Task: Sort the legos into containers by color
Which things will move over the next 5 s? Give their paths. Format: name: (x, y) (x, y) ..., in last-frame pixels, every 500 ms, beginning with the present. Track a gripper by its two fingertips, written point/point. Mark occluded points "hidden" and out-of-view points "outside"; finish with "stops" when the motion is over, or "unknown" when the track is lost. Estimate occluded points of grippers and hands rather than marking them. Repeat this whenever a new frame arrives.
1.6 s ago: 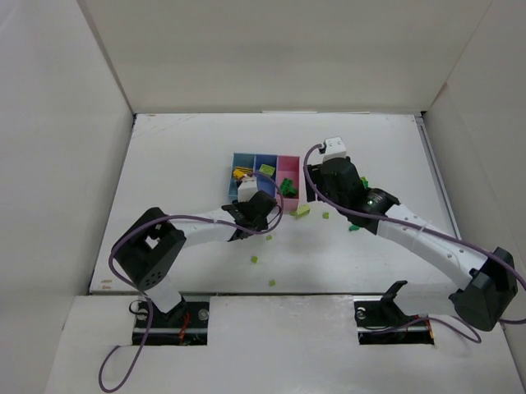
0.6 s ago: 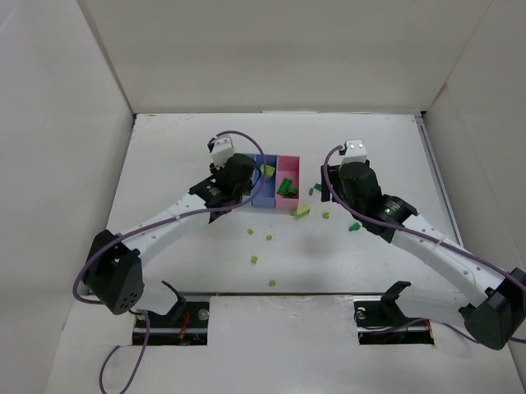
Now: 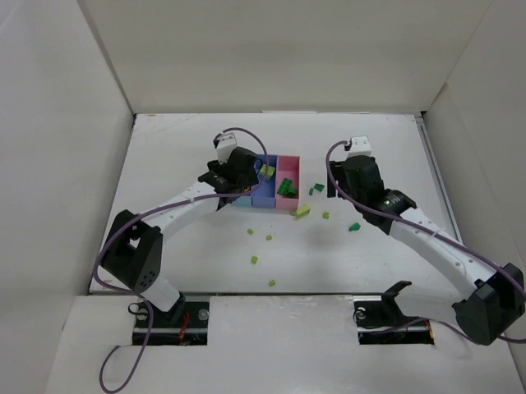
large lime lego brick: (302, 211) (302, 211) (302, 211) hidden hidden hidden hidden hidden (265, 183) stops
robot's left gripper: (228, 181)/(247, 175) (221, 182)/(250, 173) (213, 208)/(241, 198) (213, 211)/(241, 200) (210, 211)/(238, 200) (211, 209)/(239, 199) (213, 216)/(241, 206) (223, 229)/(250, 222) (241, 265)/(262, 265) (244, 260)/(259, 260) (253, 258)/(256, 258)
robot's right gripper: (331, 181)/(354, 178) (317, 204)/(338, 195) (299, 219)/(317, 207) (293, 214)/(311, 204) (297, 210)/(309, 204) (296, 189)/(309, 182) (261, 183)/(272, 172) (263, 185)/(278, 172) (301, 190)/(320, 181) (312, 195)/(333, 188) (317, 196)/(338, 191)

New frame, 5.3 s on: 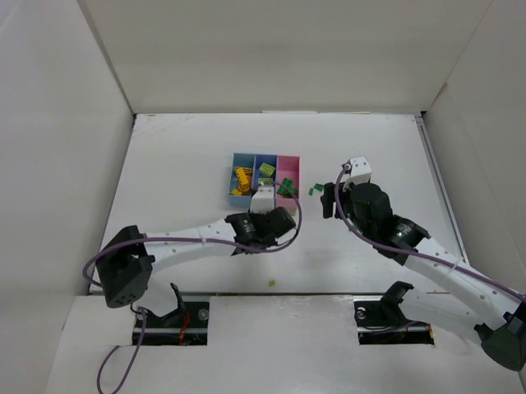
small lime lego: hidden (325, 215) (325, 215) hidden hidden hidden hidden hidden (267, 195) stops
robot's left gripper: (262, 234)/(265, 234) (259, 172)/(262, 172) (253, 173)/(267, 172) (239, 180)/(269, 177) (225, 226)/(254, 221) (224, 229)/(252, 222) (223, 230)/(252, 222) (222, 232)/(250, 224) (222, 236)/(250, 227) (228, 236)/(253, 228) (238, 234)/(255, 231)
robot's right gripper: (322, 196)/(343, 191) (332, 194)/(354, 191) (331, 197)/(353, 193) (322, 211)/(342, 207) (319, 219)/(333, 217) (321, 214)/(331, 213) (323, 213)/(327, 213) (303, 183)/(307, 182) (262, 181)/(272, 176) (268, 170)/(281, 163) (303, 191)/(317, 186)

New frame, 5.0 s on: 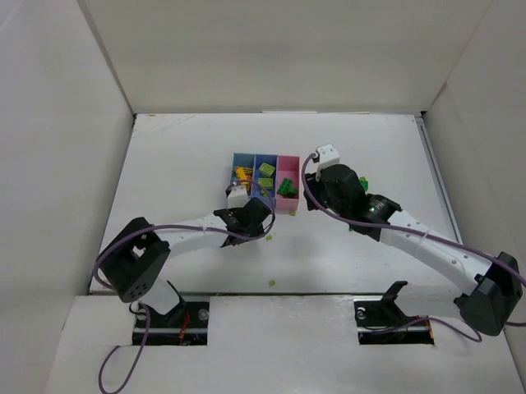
robot's left gripper: (238, 234)/(255, 231) (243, 233)/(253, 231) (250, 231)/(253, 230) (255, 205)/(258, 204) (255, 176)/(259, 175) (252, 178)/(267, 175) (212, 218)/(241, 208) (206, 231)/(232, 217) stops
robot's right gripper: (304, 192)/(319, 187) (309, 193)/(323, 188) (313, 193)/(327, 189) (320, 197)/(335, 193) (328, 200)/(342, 197) (325, 207)/(339, 203) (285, 234)/(294, 224) (269, 237)/(276, 228) (267, 237)/(273, 229) (267, 234)/(269, 232) (258, 201)/(259, 200)

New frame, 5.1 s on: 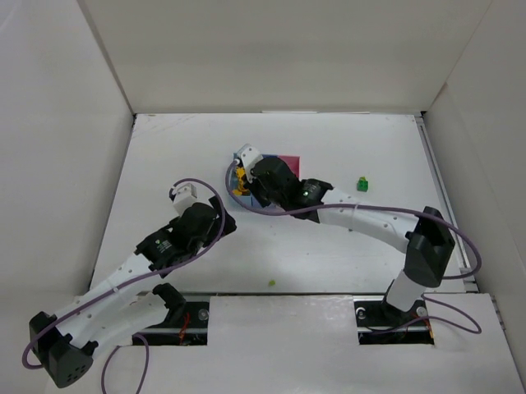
robot's left gripper: (206, 233)/(233, 220) (206, 234)/(233, 221) (227, 238)/(254, 233) (264, 276)/(280, 282) (267, 277)/(278, 282) (271, 279)/(277, 282) (272, 281)/(276, 283) (281, 260)/(284, 261) (258, 174)/(261, 174) (260, 167)/(269, 167) (249, 171)/(277, 171)
robot's right gripper: (254, 189)/(255, 188) (262, 188)/(269, 182) (266, 188)/(281, 177) (300, 210)/(317, 201) (305, 210)/(322, 203) (309, 211)/(326, 203) (311, 213)/(328, 206) (321, 206)/(340, 201) (331, 203)/(349, 199) (331, 209)/(349, 204) (311, 215)/(326, 206)

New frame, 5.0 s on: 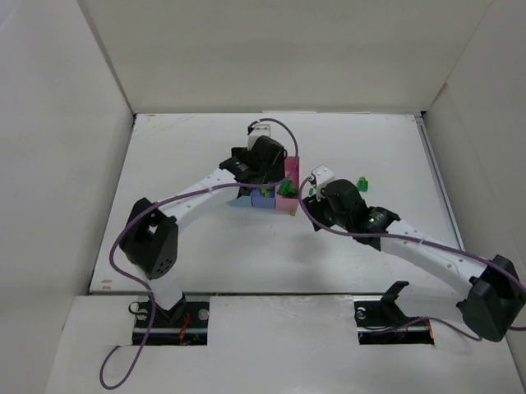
small lime lego: (293, 213) hidden hidden hidden hidden hidden hidden hidden (270, 187) hidden hidden
robot's left gripper: (247, 173)/(276, 172) (218, 190)/(248, 184) (207, 200)/(237, 191) (203, 201)/(233, 191) (203, 202)/(233, 192) (207, 205)/(237, 196) (206, 208)/(236, 199) (206, 208)/(236, 199) (245, 196)/(275, 198) (284, 189)/(312, 198) (268, 185)/(297, 191)
robot's right gripper: (308, 215)/(323, 206) (290, 223)/(302, 216) (286, 219)/(298, 215) (289, 213)/(294, 212) (294, 219)/(298, 219) (271, 190)/(275, 189) (258, 188)/(262, 186) (256, 189)/(271, 182) (324, 171)/(353, 170) (353, 190)/(380, 193) (351, 190)/(376, 191)

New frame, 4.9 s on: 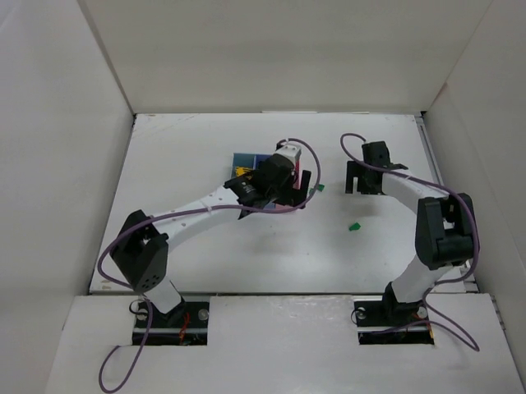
large green lego brick: hidden (362, 185) hidden hidden (284, 178) stops
small green lego: (319, 187) (319, 187) (319, 187) (319, 187) (319, 187) (319, 187) (319, 187) (319, 187) hidden hidden (288, 178)
robot's left gripper: (276, 188)/(305, 196) (241, 170)/(271, 170) (220, 167)/(249, 164) (214, 168)/(243, 163) (214, 170)/(242, 164) stops
robot's right gripper: (352, 191)/(378, 192) (350, 182)/(371, 182) (359, 186)/(367, 186) (308, 163)/(316, 159) (279, 173)/(293, 165) (301, 159)/(315, 155) (317, 181)/(329, 180) (318, 191)/(329, 189) (316, 188)/(323, 187) (316, 176)/(320, 175) (286, 170)/(294, 167)

